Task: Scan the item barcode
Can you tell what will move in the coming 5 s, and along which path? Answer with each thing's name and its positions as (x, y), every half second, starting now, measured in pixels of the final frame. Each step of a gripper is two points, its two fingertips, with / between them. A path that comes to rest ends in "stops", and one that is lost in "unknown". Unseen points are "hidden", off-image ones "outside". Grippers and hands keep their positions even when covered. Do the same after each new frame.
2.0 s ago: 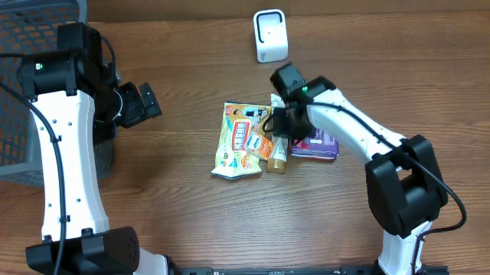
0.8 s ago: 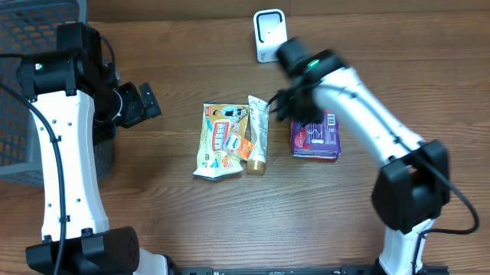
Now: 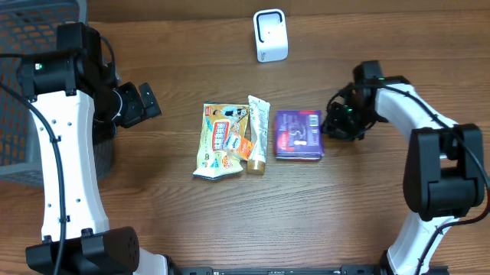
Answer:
purple and pink pad package: (299, 135) (291, 137) (291, 137) (291, 138) (291, 139) (346, 141) (357, 140) (325, 134) (325, 133) (323, 129) (299, 73)
robot's right gripper: (319, 132)/(328, 136) (320, 123)/(336, 128) (310, 144)/(328, 150) (305, 145)/(319, 150) (305, 151)/(306, 152) (382, 131)/(382, 131) (366, 137)/(366, 137) (306, 119)/(330, 121) (340, 123)/(362, 133) (337, 135)/(338, 136) (310, 85)/(310, 85)

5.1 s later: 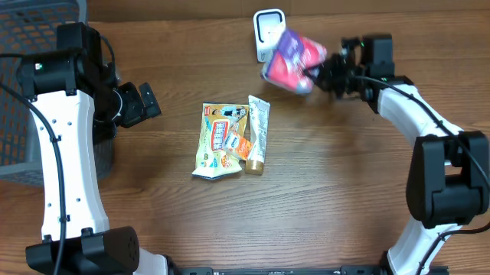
purple and pink pad package: (293, 61) (281, 31) (274, 20) (428, 43) hidden hidden hidden hidden hidden hidden hidden
white tube with gold cap: (257, 134) (257, 134) (257, 134) (257, 134) (257, 134) (257, 134) (260, 134) (269, 132) (278, 131) (283, 131) (279, 132)
small orange tissue pack: (237, 146) (237, 146) (237, 146) (237, 146) (237, 146) (237, 146) (239, 147) (243, 149) (247, 151) stops
robot's right gripper: (303, 69)/(303, 69) (291, 18)/(291, 18) (277, 29)/(277, 29) (439, 50)/(439, 50) outside outside (290, 97)/(307, 101) (255, 134)/(273, 133) (274, 131)/(284, 130) (276, 134)/(298, 130) (281, 142)/(289, 140)

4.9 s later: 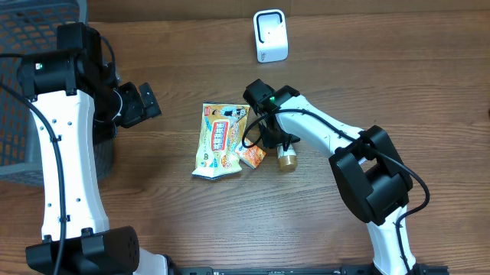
white tube with gold cap: (282, 133) (268, 130) (281, 137) (290, 139) (291, 138) (297, 134) (271, 59) (284, 25) (277, 46) (270, 37) (318, 25)
robot's right gripper: (280, 142)/(290, 139) (261, 139)/(266, 139) (277, 143)/(290, 149) (310, 120)/(330, 124) (284, 144)/(303, 134) (297, 138)/(300, 137) (270, 63)/(273, 63) (283, 20)/(286, 20) (273, 53)/(276, 54) (265, 42)/(267, 43) (282, 36)/(284, 37)

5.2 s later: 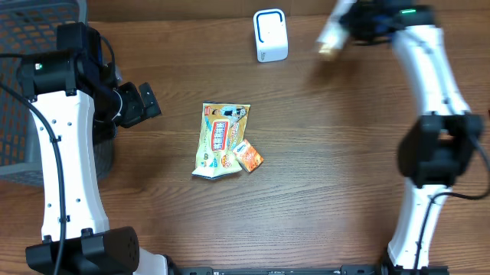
white tube with gold cap: (339, 21) hidden hidden hidden hidden (484, 111) stops
small orange tissue pack: (248, 156) (248, 156) (248, 156) (248, 156) (248, 156) (248, 156) (248, 156) (260, 147) (273, 138) (277, 136) hidden
robot's right gripper: (355, 24)/(357, 26) outside outside outside outside (457, 23)/(462, 53) (262, 100)/(292, 97) (255, 161)/(269, 152) (289, 132)/(309, 127) (263, 148)/(278, 139) (277, 141)/(290, 133)

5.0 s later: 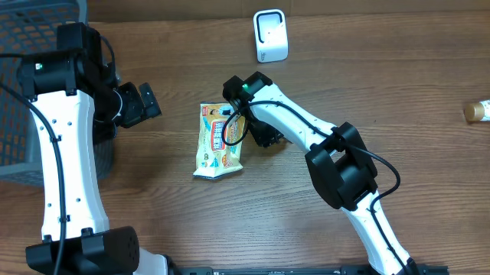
small orange tissue pack: hidden (282, 134) (260, 134) (248, 134) (269, 137) (269, 137) (268, 138) (266, 139) (269, 133) (277, 114) (301, 120)
robot's right gripper: (278, 140)/(291, 132) (284, 136)/(291, 132) (269, 126)/(269, 126) (246, 138)/(246, 138) (305, 131)/(312, 133) (275, 130)/(288, 129) (269, 138)/(277, 137) (270, 141)/(273, 141) (275, 124)/(275, 124) (285, 112)/(285, 112) (311, 126)/(332, 128)

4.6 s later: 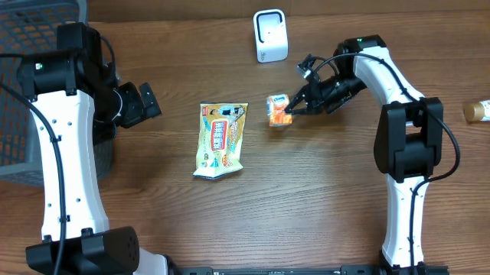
small orange tissue pack: (279, 110) (306, 122) (306, 122) (303, 119) (294, 112) (286, 104) (281, 96) (284, 87) (295, 79) (305, 70) hidden
robot's right gripper: (289, 112)/(289, 112) (314, 126)/(333, 128) (313, 114)/(331, 114) (307, 126)/(321, 124) (306, 125)/(306, 125) (292, 106)/(292, 106) (286, 98)/(286, 98) (285, 95)/(285, 95) (285, 94)/(285, 94) (312, 71)/(312, 71) (292, 10)/(292, 9)

